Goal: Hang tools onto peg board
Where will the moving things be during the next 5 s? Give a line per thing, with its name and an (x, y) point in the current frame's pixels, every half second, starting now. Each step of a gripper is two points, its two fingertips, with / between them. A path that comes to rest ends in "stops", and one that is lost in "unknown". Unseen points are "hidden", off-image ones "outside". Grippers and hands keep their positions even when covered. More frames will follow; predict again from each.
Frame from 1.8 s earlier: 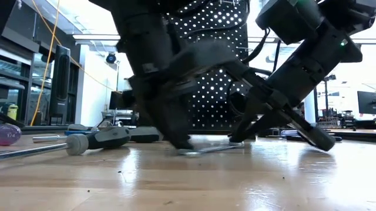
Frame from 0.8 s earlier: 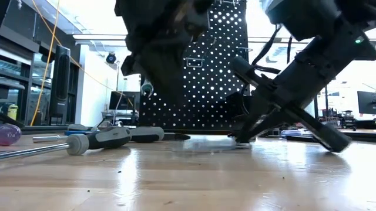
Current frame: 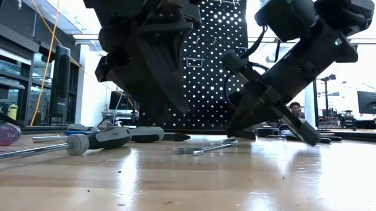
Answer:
silver combination wrench: (208, 147) (208, 147) (208, 147) (208, 147) (211, 143) (214, 138) (214, 138) (211, 139) (209, 139) (180, 85) (149, 29)
robot's left gripper: (169, 105)/(184, 97) (168, 104)/(183, 96) (168, 104)/(184, 95) (169, 104)/(184, 95) (169, 103)/(184, 95) (176, 100)/(186, 99) (197, 114)/(207, 116) (185, 149)/(193, 154) (178, 157)/(182, 159) (165, 116)/(168, 116) (94, 8)/outside
robot's right gripper: (226, 134)/(226, 134) (230, 130)/(230, 130) (234, 135)/(234, 135) (232, 135)/(232, 135) (239, 149)/(239, 149) (256, 154)/(256, 154) (254, 153)/(254, 153) (251, 151)/(251, 151) (244, 144)/(244, 144) (239, 95)/(239, 95) (252, 67)/(252, 67)

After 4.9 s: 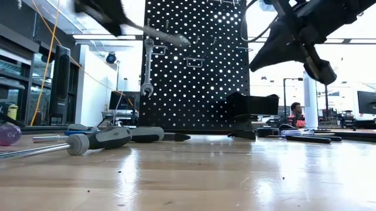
silver combination wrench: (152, 31) (139, 22) (127, 12) (121, 13) (119, 22) (120, 32) (134, 45) (147, 58) (152, 55) (125, 52) (118, 54)
wide silver combination wrench: (148, 67) (148, 67) (148, 67) (148, 67) (148, 67) (147, 67) (144, 68) stops
robot's left gripper: (122, 24)/(125, 16) (87, 6)/(86, 4) (106, 9)/(105, 10) (104, 14)/(103, 15) (108, 18)/(107, 20) (97, 45)/(97, 48) (96, 48)/(99, 57) (68, 40)/(83, 30) outside/(21, 15) outside outside
robot's right gripper: (250, 69)/(250, 69) (251, 70)/(251, 70) (251, 73)/(251, 73) (253, 75)/(253, 75) (254, 76)/(254, 76) (255, 77)/(255, 77) (255, 77)/(255, 77) (319, 89)/(319, 89) (309, 86)/(320, 93) (304, 82)/(314, 90) (299, 80)/(309, 88)

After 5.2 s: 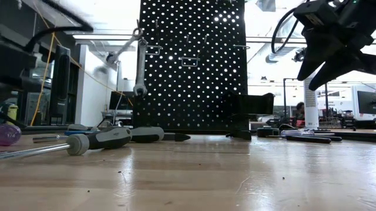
silver combination wrench: (119, 55) (146, 59) (157, 55) (123, 56) (130, 59) hidden hidden hidden hidden hidden (128, 57)
long silver combination wrench: hidden hidden hidden (16, 135) (52, 138) (70, 138) (96, 137) (107, 136) (140, 137) (157, 137) (191, 134)
black and gray nut driver: (62, 145) (62, 145) (62, 145) (63, 145) (67, 146) (71, 146) (82, 146) (88, 146) (120, 147) (137, 147) (176, 148)
robot's left gripper: outside outside outside outside (4, 147)/(4, 147) (25, 143)/(25, 143) (55, 138)/(55, 138) (78, 135)/(78, 135) (95, 146)/(95, 146) (103, 148)/(103, 148) (115, 129)/(115, 129)
robot's right gripper: (299, 80)/(309, 88) (299, 81)/(309, 88) (294, 75)/(304, 84) (203, 27)/(209, 49) (93, 72)/(111, 93) (123, 105)/(149, 124) (122, 126)/(148, 142) (135, 134)/(140, 137) (135, 132)/(158, 147) (171, 162)/(181, 165) (197, 152)/(198, 153)

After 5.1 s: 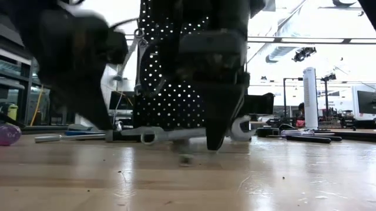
silver combination wrench: (128, 57) (129, 58) (133, 59) (141, 59) (148, 60) (137, 60) (148, 60) (154, 59) (152, 60) (143, 60) (151, 60)
long silver combination wrench: (197, 133) (166, 56) (150, 15) (157, 25) (164, 35) (119, 46) (146, 60) (166, 53) (163, 54) (144, 58) (156, 58)
black and gray nut driver: (183, 148) (191, 147) (195, 147) stops
robot's left gripper: (116, 116)/(116, 116) (95, 20)/(95, 20) outside outside outside outside (48, 37)/(48, 37) outside outside (56, 46)/(56, 46) (122, 37)/(122, 37)
robot's right gripper: (215, 146)/(215, 146) (199, 48)/(199, 48) (155, 37)/(155, 37) (172, 40)/(172, 40) (171, 44)/(171, 44) (172, 41)/(183, 52) (261, 37)/(263, 46) outside outside outside outside

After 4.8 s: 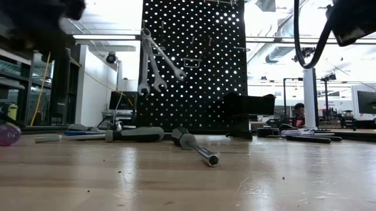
silver combination wrench: (153, 59) (147, 60) (136, 60) (143, 60) (148, 61) (147, 61) (146, 61) (145, 61) (143, 60) (140, 59) (138, 58)
long silver combination wrench: (164, 55) (145, 62) (145, 62) (145, 62) (146, 62) (145, 62) (145, 62) (145, 62) (144, 61) stops
robot's left gripper: (77, 51)/(77, 51) (142, 48)/(142, 48) (157, 43)/(157, 43) (159, 48)/(159, 48) (161, 45)/(161, 45) (122, 70)/(122, 70) (132, 120)/(133, 119) (123, 138)/(127, 140) (97, 105)/(97, 102) (112, 13)/(112, 5) outside
robot's right gripper: outside outside outside outside outside outside outside outside outside outside/(310, 17) outside

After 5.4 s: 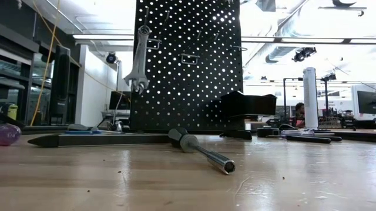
silver combination wrench: (137, 58) (142, 58) (147, 59) (147, 59) (147, 59) (147, 59) (147, 59) (146, 59) (146, 59) (145, 59) hidden
robot's left gripper: outside outside outside outside outside outside outside outside outside (123, 29)/outside (191, 92)/(173, 106)

